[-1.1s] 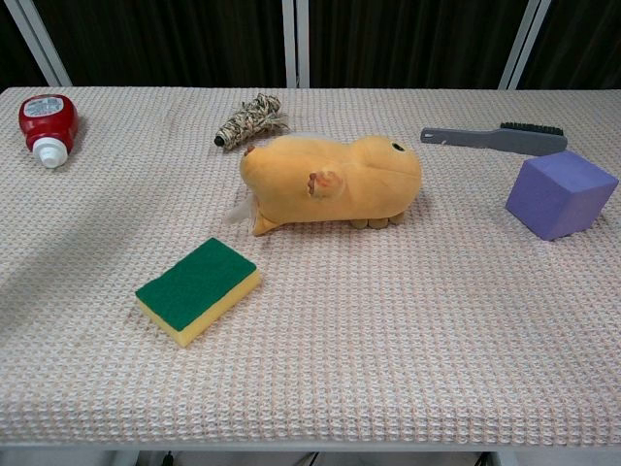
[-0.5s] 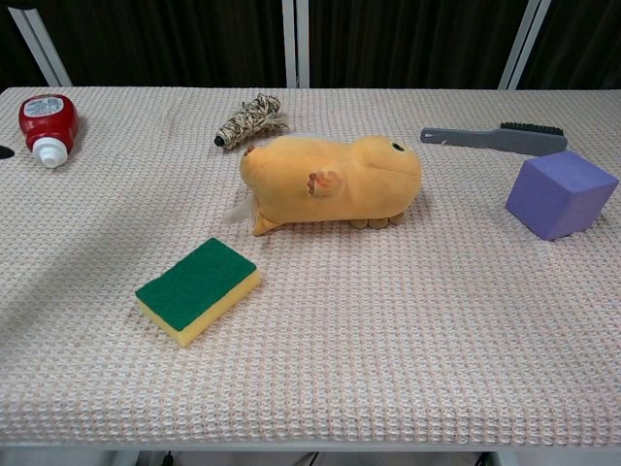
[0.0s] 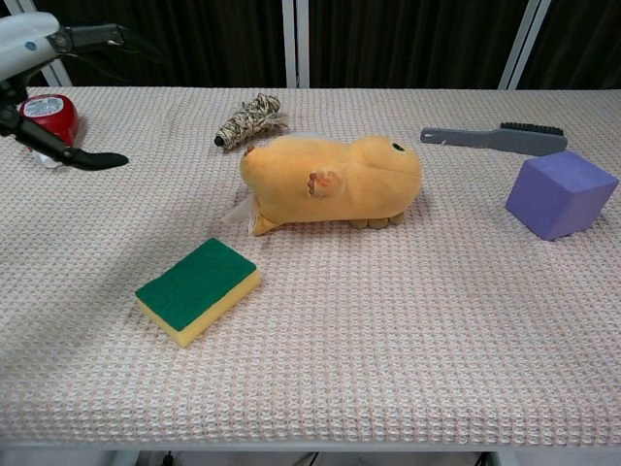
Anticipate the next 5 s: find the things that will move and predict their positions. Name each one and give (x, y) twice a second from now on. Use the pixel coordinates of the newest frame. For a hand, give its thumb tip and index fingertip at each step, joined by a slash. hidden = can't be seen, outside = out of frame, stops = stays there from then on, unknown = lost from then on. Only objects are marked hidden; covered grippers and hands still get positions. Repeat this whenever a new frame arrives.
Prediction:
robot hand: (128, 160)/(165, 62) (207, 182)/(241, 121) (231, 177)/(257, 141) (242, 177)/(263, 150) (247, 165)/(247, 153) (249, 169)/(250, 157) (241, 185)/(263, 146) (246, 173)/(253, 148) (248, 173)/(249, 154) (250, 177)/(249, 164) (254, 169)/(248, 156)

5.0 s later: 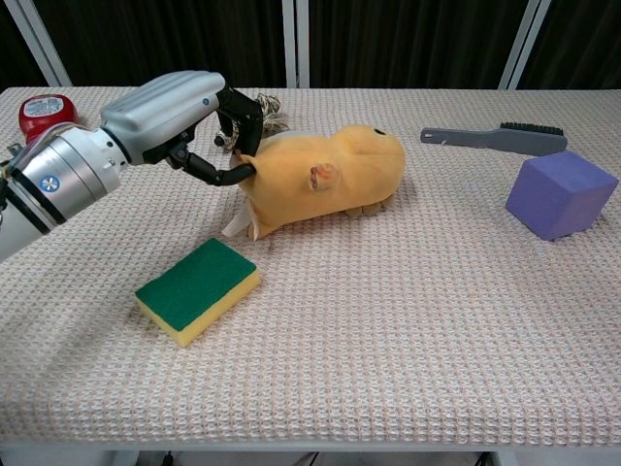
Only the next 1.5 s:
robot hand: (254, 169)/(248, 156) (223, 142)/(251, 65) outside outside

